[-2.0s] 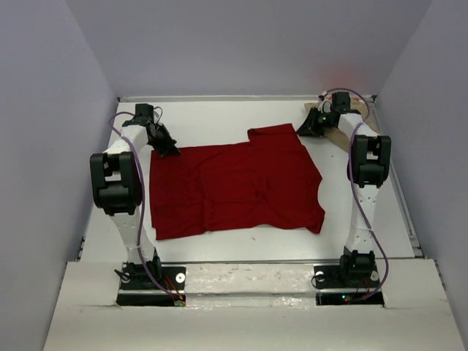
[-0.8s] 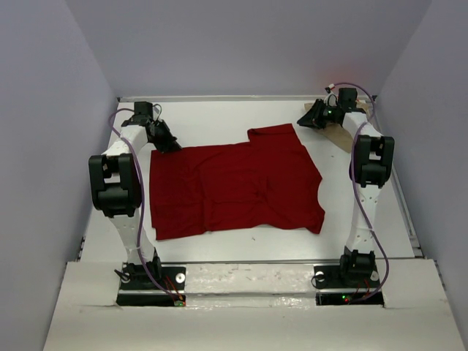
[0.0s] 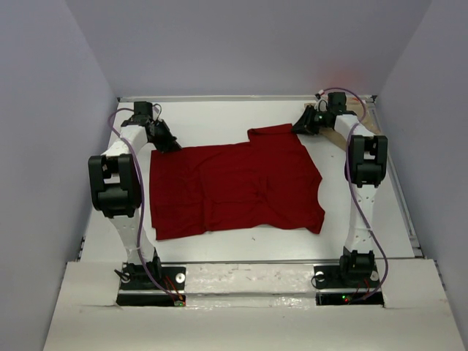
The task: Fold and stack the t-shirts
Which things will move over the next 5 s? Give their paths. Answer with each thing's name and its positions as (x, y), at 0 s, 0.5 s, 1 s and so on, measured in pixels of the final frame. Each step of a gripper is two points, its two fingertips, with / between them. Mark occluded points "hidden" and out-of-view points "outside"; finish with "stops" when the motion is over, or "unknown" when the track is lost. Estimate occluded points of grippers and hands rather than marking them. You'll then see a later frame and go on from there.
robot's right gripper: (291, 129)/(294, 131) (292, 129)/(295, 130) (292, 128)/(294, 129) (289, 130)/(289, 130) (289, 128)/(292, 129) (289, 129)/(293, 131) (293, 126)/(297, 127) (287, 127)/(291, 128) (284, 126)/(288, 127) (256, 130)/(259, 130) (268, 143)/(271, 143)

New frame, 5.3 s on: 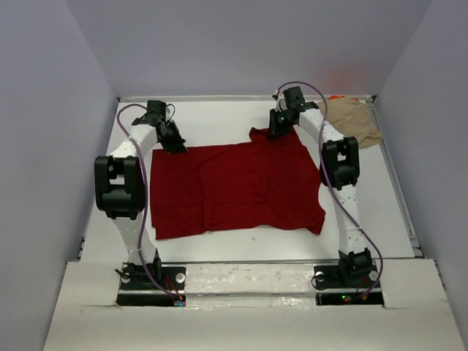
robot's left gripper: (187, 150)/(187, 150) (193, 143)/(193, 143) (192, 144)/(192, 144) (193, 145)/(193, 145) (195, 146)/(195, 146) (164, 143)/(164, 143) (165, 151)/(165, 151) (158, 148)/(158, 148) (150, 139)/(150, 139) (152, 153)/(152, 153) (146, 152)/(146, 152)
robot's right gripper: (268, 137)/(269, 137) (271, 133)/(271, 133) (271, 124)/(271, 124) (264, 114)/(278, 112) (270, 97)/(286, 94) (288, 121)/(302, 122) (290, 117)/(301, 119) (288, 121)/(297, 123) (284, 120)/(290, 124) (286, 126)/(287, 127) (287, 127)/(287, 127)

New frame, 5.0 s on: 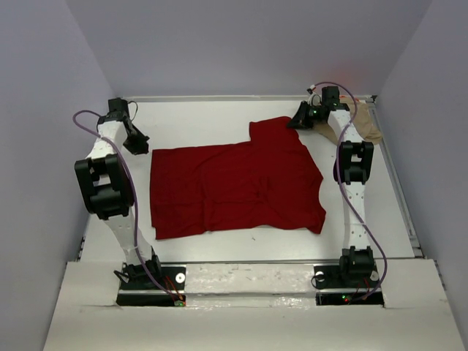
robot's left gripper: (146, 152)/(146, 152) (153, 151)/(155, 149) (148, 144)/(154, 138) (152, 155)/(156, 150) (151, 156)/(156, 148) (148, 158)/(151, 152) (154, 154)/(158, 148) (163, 151)/(163, 151) (157, 152)/(157, 152) (153, 144)/(153, 144) (154, 146)/(154, 146)
robot's right gripper: (287, 126)/(287, 127) (288, 126)/(288, 126) (288, 126)/(288, 126) (289, 124)/(289, 124) (289, 122)/(289, 122) (289, 122)/(289, 122) (290, 122)/(290, 122) (290, 124)/(290, 124) (290, 124)/(290, 124) (291, 125)/(291, 125) (292, 114)/(292, 114)

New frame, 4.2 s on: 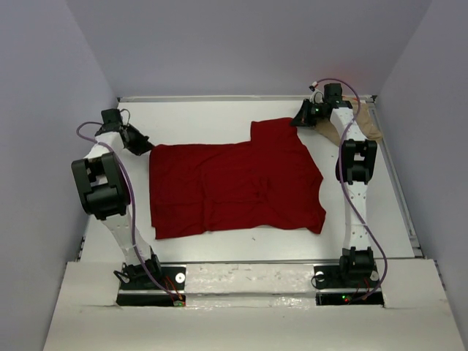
red t-shirt: (238, 182) (238, 184) (238, 186) (238, 188) (239, 195) (238, 200) (238, 201) (238, 201) (236, 202) (234, 203) (233, 203)
robot's left gripper: (154, 147)/(154, 147) (154, 144)/(154, 144) (155, 148)/(155, 148) (155, 154)/(155, 154) (155, 160)/(155, 160) (154, 176)/(154, 176) (153, 184)/(153, 184) (159, 195)/(159, 195) (146, 194)/(146, 194) (137, 193)/(137, 193) (140, 196)/(143, 192)
robot's right gripper: (290, 124)/(290, 124) (292, 117)/(292, 117) (293, 125)/(293, 125) (292, 127)/(292, 127) (295, 142)/(295, 142) (298, 156)/(298, 156) (296, 165)/(296, 165) (295, 166)/(295, 166) (291, 179)/(306, 182) (279, 164)/(293, 165) (280, 163)/(280, 163)

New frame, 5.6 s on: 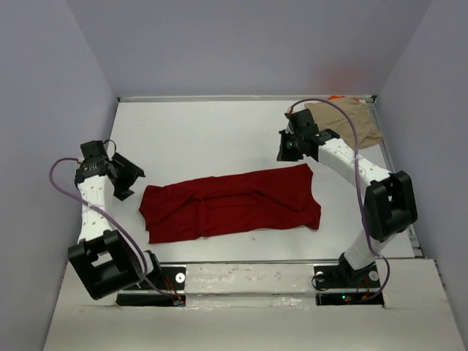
robot's left gripper: (133, 190)/(144, 176) (154, 176)/(154, 176) (164, 181)/(164, 181) (165, 189)/(165, 189) (166, 199)/(166, 199) (170, 186)/(170, 186) (163, 181)/(163, 181) (163, 190)/(163, 190) (165, 192)/(165, 192) (172, 199)/(172, 199) (178, 199)/(178, 199)
robot's right gripper: (278, 159)/(278, 159) (286, 164)/(286, 164) (290, 170)/(290, 170) (293, 165)/(293, 165) (289, 165)/(289, 165) (273, 161)/(273, 161) (299, 162)/(299, 162) (305, 188)/(305, 188) (297, 187)/(297, 187) (295, 183)/(295, 183) (293, 181)/(293, 181)

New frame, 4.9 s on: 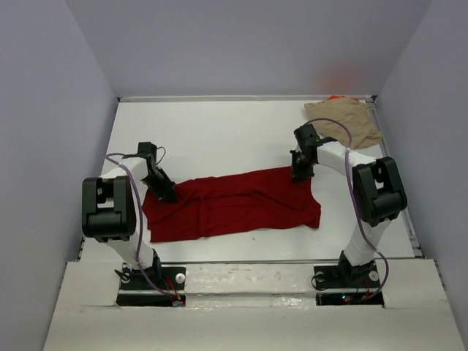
red t-shirt: (233, 203) (231, 200) (220, 188) (220, 184) (221, 181) (221, 180) stops
robot's left gripper: (177, 200)/(177, 200) (175, 198)/(175, 198) (164, 195)/(164, 195) (162, 186)/(162, 186) (153, 179)/(153, 179) (162, 170)/(162, 170) (161, 164)/(161, 164) (166, 166)/(166, 166) (168, 167)/(168, 167) (169, 169)/(169, 169) (174, 172)/(174, 172)
robot's right gripper: (294, 180)/(294, 180) (288, 172)/(288, 172) (279, 154)/(279, 154) (279, 146)/(279, 146) (278, 135)/(286, 135) (254, 149)/(261, 148) (254, 149)/(261, 148) (259, 142)/(266, 140) (257, 143)/(264, 142) (260, 142)/(261, 142) (262, 143)/(262, 143)

